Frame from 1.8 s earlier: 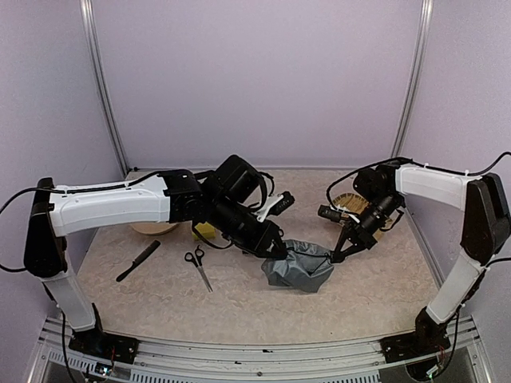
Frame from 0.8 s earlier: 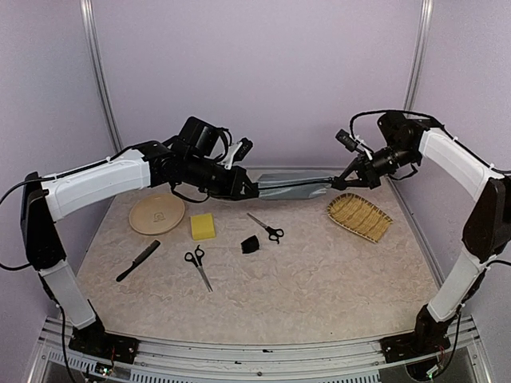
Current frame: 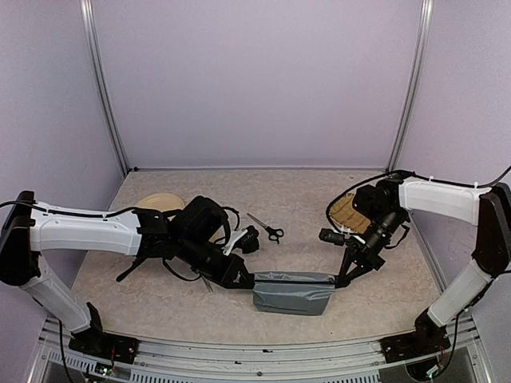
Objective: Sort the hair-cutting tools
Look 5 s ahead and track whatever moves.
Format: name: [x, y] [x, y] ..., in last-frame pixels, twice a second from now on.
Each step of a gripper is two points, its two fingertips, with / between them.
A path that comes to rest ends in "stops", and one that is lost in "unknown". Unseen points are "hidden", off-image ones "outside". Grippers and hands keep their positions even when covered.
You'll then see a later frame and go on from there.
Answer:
grey zipper pouch: [293, 291] [290, 287] [287, 282] [284, 278] stops
robot's left gripper: [251, 285]/[252, 285] [247, 277]/[249, 277] [237, 263]/[248, 267] [182, 246]/[196, 245] [177, 252]/[185, 251] [184, 253]/[190, 253] [186, 257]/[191, 257] [184, 254]/[190, 255] [188, 253]/[193, 254] [187, 255]/[193, 256] [187, 259]/[191, 260]
robot's right gripper: [341, 282]/[341, 282] [333, 278]/[333, 278] [333, 276]/[332, 266] [338, 237]/[346, 212] [337, 233]/[350, 212] [335, 236]/[345, 214] [334, 239]/[343, 218] [334, 242]/[342, 220] [334, 244]/[342, 223] [334, 247]/[342, 226] [334, 249]/[342, 228]

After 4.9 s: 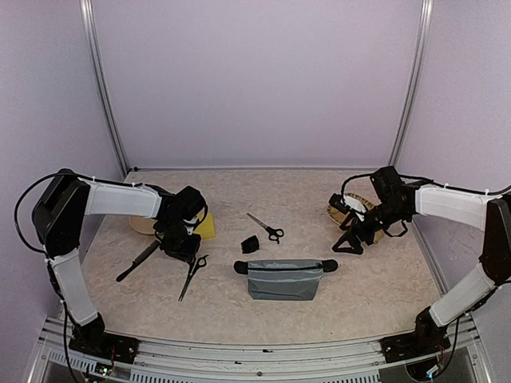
black-handled hair scissors: [192, 274] [198, 270] [202, 246] [204, 230] [204, 230] [204, 229] [203, 210] [215, 207] [246, 222] [261, 229] [260, 233]
robot's left gripper: [186, 260]/[191, 261] [190, 259]/[191, 259] [193, 214]/[194, 214] [193, 211]/[201, 209] [181, 234]/[193, 232] [186, 245]/[196, 240] [198, 240]/[199, 240] [207, 224]/[208, 224] [225, 235]/[225, 236] [236, 249]/[236, 250] [233, 247]/[234, 248]
robot's right gripper: [334, 249]/[342, 228] [333, 240]/[341, 219] [324, 177]/[336, 156] [266, 222]/[268, 203] [280, 234]/[281, 214] [283, 234]/[284, 212] [283, 234]/[284, 213] [293, 231]/[290, 209] [294, 226]/[287, 202] [293, 242]/[285, 223] [286, 243]/[282, 232]

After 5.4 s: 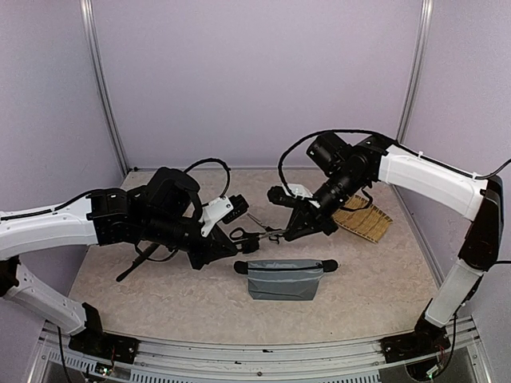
black-handled hair scissors: [262, 236] [280, 247] [290, 253] [291, 257] [284, 266] hidden hidden hidden hidden hidden hidden
robot's left gripper: [235, 250]/[236, 252] [218, 245]/[231, 252] [233, 261]/[244, 261] [233, 255]/[244, 254] [242, 271]/[249, 270] [248, 272]/[249, 272] [248, 272]/[248, 272] [238, 251]/[249, 252] [220, 231]/[233, 233] [213, 236]/[226, 238] [210, 236]/[223, 238]
robot's right gripper: [286, 238]/[286, 238] [313, 248]/[313, 247] [320, 250]/[320, 250] [320, 255]/[320, 255] [310, 264]/[310, 263] [300, 273]/[300, 272] [303, 268]/[301, 255] [310, 221]/[312, 210] [287, 225]/[289, 219] [279, 225]/[282, 218] [282, 233]/[285, 226]

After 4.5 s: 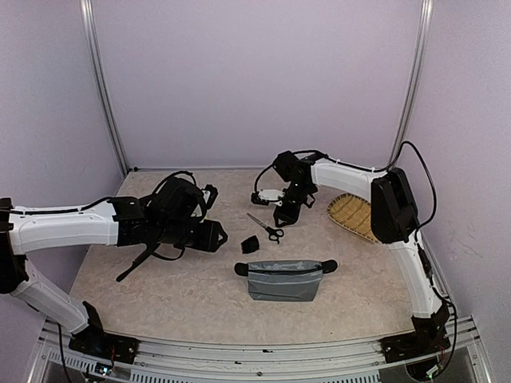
black-handled hair scissors: [267, 228] [267, 227] [267, 227] [267, 228] [269, 230] [273, 234] [275, 236] [274, 235] [273, 233] [273, 230] [273, 228]
robot's left gripper: [213, 236]/[226, 238] [210, 236]/[223, 238] [212, 239]/[225, 241] [216, 220]/[228, 217] [229, 217]/[239, 213] [240, 223]/[249, 218] [240, 225]/[249, 219] [234, 223]/[244, 217] [233, 222]/[242, 216] [237, 225]/[246, 220] [248, 227]/[252, 224]
robot's right gripper: [279, 225]/[282, 218] [282, 233]/[285, 226] [283, 231]/[285, 226] [283, 230]/[284, 229] [285, 229]/[285, 228] [285, 228]/[285, 228] [289, 229]/[291, 225] [286, 232]/[289, 227] stops

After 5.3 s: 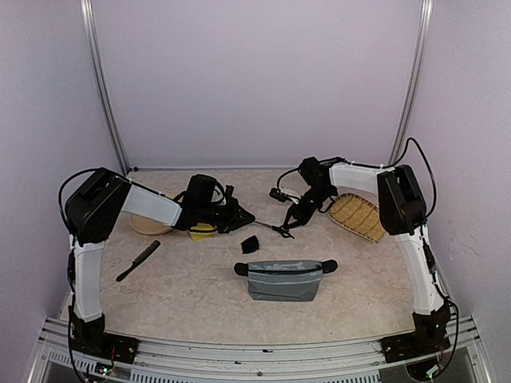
black-handled hair scissors: [274, 227] [271, 209] [274, 207] [265, 235] [267, 226] [265, 219] [264, 219] [274, 215] [277, 230] [280, 246] [279, 255]
robot's left gripper: [253, 220]/[253, 219] [249, 197]/[250, 196] [252, 179]/[252, 179] [265, 196]/[265, 196] [266, 184]/[266, 185] [255, 178]/[256, 178] [254, 177]/[254, 177] [230, 188]/[241, 188] [220, 239]/[232, 236] [235, 263]/[245, 260] [246, 268]/[250, 266]
robot's right gripper: [286, 228]/[286, 228] [298, 197]/[302, 190] [312, 206]/[312, 196] [305, 235]/[298, 224] [286, 240]/[281, 229] [281, 237]/[279, 231] [278, 231]/[278, 230] [293, 226]/[293, 225] [305, 232]/[305, 231] [301, 252]/[301, 251] [301, 258]/[301, 258]

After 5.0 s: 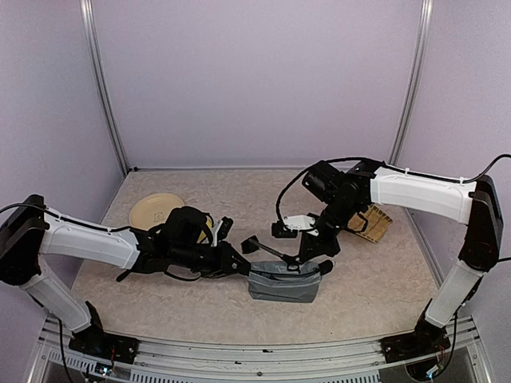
grey zipper pouch: [285, 280] [285, 281] [284, 280] [284, 280] [284, 280] [284, 278] [284, 277] [285, 276] [285, 277] [288, 295] [290, 305]
black-handled hair scissors: [279, 255] [276, 261] [278, 265] [279, 270] hidden hidden hidden hidden hidden hidden hidden
robot's left gripper: [247, 268]/[250, 267] [249, 268]/[250, 267] [249, 269]/[250, 268] [247, 267]/[248, 267] [247, 267]/[248, 267] [248, 267]/[248, 267] [248, 267]/[249, 266] [249, 267]/[250, 267] [251, 269]/[251, 268] [251, 277]/[252, 277] [252, 281]/[253, 281]
robot's right gripper: [301, 259]/[301, 258] [298, 264]/[298, 263] [303, 265]/[303, 264] [309, 268]/[309, 267] [310, 269]/[310, 268] [310, 263]/[309, 262] [312, 265]/[308, 250] [324, 244]/[326, 232] [325, 262]/[326, 258] [334, 284]/[334, 283] [333, 282]/[333, 282]

